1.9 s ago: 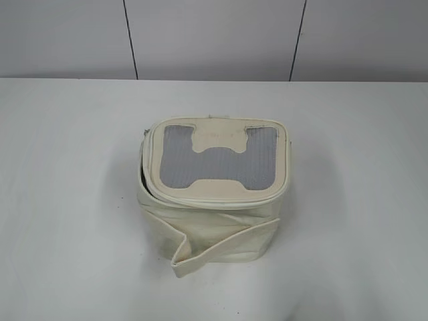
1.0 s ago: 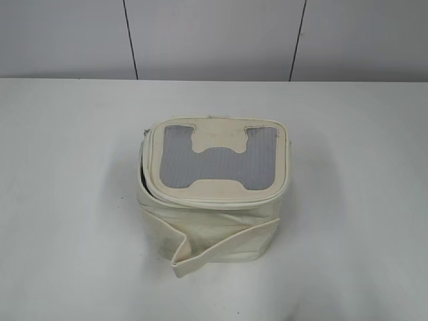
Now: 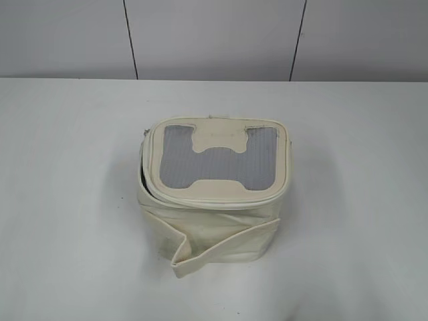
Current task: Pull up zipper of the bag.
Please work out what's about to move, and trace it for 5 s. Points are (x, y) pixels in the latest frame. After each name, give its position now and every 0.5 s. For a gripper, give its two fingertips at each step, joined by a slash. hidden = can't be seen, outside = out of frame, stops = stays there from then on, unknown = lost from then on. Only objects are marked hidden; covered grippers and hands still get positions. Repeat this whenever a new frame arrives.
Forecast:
cream fabric bag with mesh lid: (214, 191) (214, 191) (214, 191) (214, 191) (214, 191) (214, 191) (214, 191) (214, 191) (214, 191) (212, 188) (210, 183)
metal ring zipper pull: (146, 134) (146, 134) (146, 134) (146, 134) (146, 134) (146, 134) (146, 134) (146, 134) (146, 134) (141, 135) (136, 137)
robot's left gripper: outside outside outside outside/(11, 131) (52, 116)/(69, 114) (79, 122)/(95, 119) (94, 132)/(109, 130) (95, 135)/(111, 134) (99, 141)/(114, 139) (109, 147)/(125, 146) (93, 137)/(112, 143)
robot's right gripper: outside outside outside (409, 38)/outside (282, 32)/(295, 15) (223, 86)/(232, 70) (194, 116)/(203, 102) (190, 121)/(199, 108) (190, 132)/(198, 121) (194, 133)/(195, 131) (190, 121)/(191, 120)

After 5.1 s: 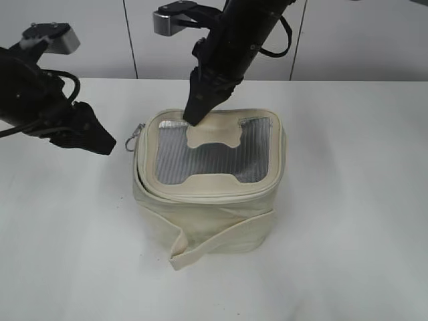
cream fabric bag with mesh lid: (209, 182) (209, 182) (210, 181) (210, 181) (211, 181) (211, 181) (212, 181) (214, 181) (217, 179) stops
metal ring zipper pull: (134, 138) (135, 137) (137, 136) (139, 136) (136, 146) (133, 164) (133, 192) (152, 207) (191, 213) (223, 211) hidden
robot's left gripper: (92, 139)/(111, 146) (117, 144)/(132, 155) (136, 144)/(144, 151) (139, 148)/(139, 148) (130, 163)/(130, 163) (123, 176)/(123, 176) (120, 205)/(120, 205) (146, 224)/(146, 224) (194, 250)/(195, 250) (231, 229)/(232, 229) (237, 234)/(237, 234)

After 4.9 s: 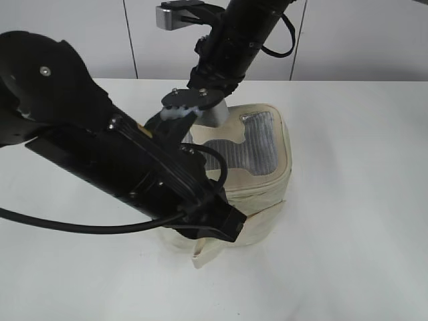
metal ring zipper pull: hidden hidden (208, 219) (200, 217) (203, 213) stops
metal ring zipper pull: hidden (288, 152) (288, 152) (288, 150) (289, 145) (287, 142) (287, 142) (286, 142) hidden hidden hidden
robot's left gripper: (237, 233)/(237, 233) (228, 228)/(241, 236) (192, 173)/(218, 194) (149, 138)/(174, 154) (124, 78)/(150, 90) (165, 67)/(187, 81) (209, 82)/(225, 95) (235, 93)/(248, 105) (245, 110)/(259, 120) (249, 119)/(252, 121) (245, 117)/(246, 118)
robot's right gripper: (190, 115)/(192, 114) (190, 114)/(191, 113) (190, 114)/(191, 113) (189, 114)/(191, 112) (175, 101)/(195, 94) (236, 69)/(256, 67) (274, 53)/(295, 52) (301, 79)/(325, 76) (330, 119)/(355, 117) (336, 124)/(362, 122) (332, 139)/(358, 138)

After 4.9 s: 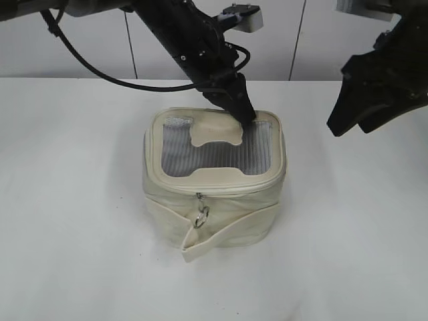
robot's left gripper: (247, 119)/(248, 120) (241, 113)/(242, 114) stops
robot's right gripper: (332, 130)/(359, 129) (311, 163)/(333, 158) (288, 162)/(308, 156) (273, 157)/(291, 151) (269, 148)/(276, 146) (287, 149)/(287, 149) (294, 150)/(296, 150) (274, 156)/(291, 151) (267, 147)/(277, 144) (280, 153)/(280, 153) (287, 161)/(287, 161)

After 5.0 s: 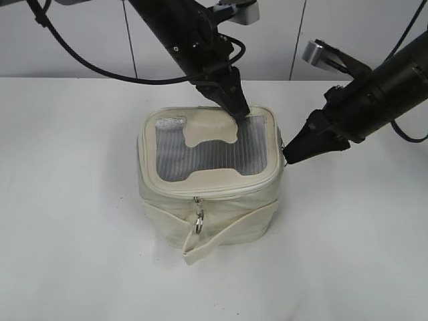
metal ring zipper pull: (284, 153) hidden hidden hidden hidden hidden hidden hidden (289, 151) (293, 160) (290, 182)
robot's right gripper: (287, 159)/(287, 159) (297, 176)/(297, 176) (292, 178)/(293, 178) (298, 157)/(318, 152) (296, 169)/(315, 165) (279, 161)/(297, 154) (270, 154)/(287, 147) (267, 149)/(268, 148) (289, 162)/(289, 162) (295, 171)/(295, 171) (289, 199)/(289, 199)

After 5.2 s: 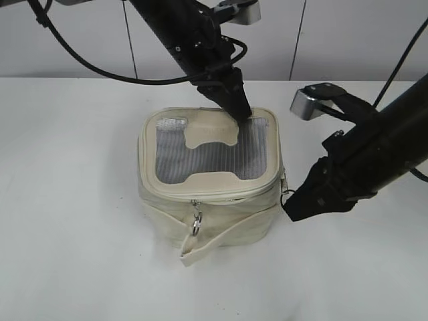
cream fabric bag with mesh lid: (210, 179) (209, 180) (198, 183) (192, 180) (188, 177) (186, 174) stops
metal ring zipper pull: (197, 219) (194, 219) (163, 213) (152, 207) (140, 199) (128, 193) hidden hidden hidden hidden (132, 197)
metal ring zipper pull: (288, 193) (243, 222) (177, 221) (160, 213) (149, 207) hidden hidden hidden hidden (146, 213) (150, 212)
robot's left gripper: (243, 114)/(245, 115) (244, 115)/(245, 116) (242, 124)/(243, 125) (240, 124)/(241, 125) (238, 123)/(239, 124) (239, 127)/(241, 128) (236, 126)/(237, 128) (213, 91)/(225, 103) (189, 75)/(202, 86) (155, 55)/(171, 64) (146, 51)/(164, 57)
robot's right gripper: (290, 216)/(290, 215) (247, 250)/(248, 250) (174, 247)/(175, 246) (150, 236)/(151, 235) (132, 220)/(133, 219) (120, 211)/(120, 210) (121, 220)/(123, 217) (117, 229)/(120, 224) (117, 232)/(122, 225) (101, 229)/(129, 202) (169, 174)/(202, 160)

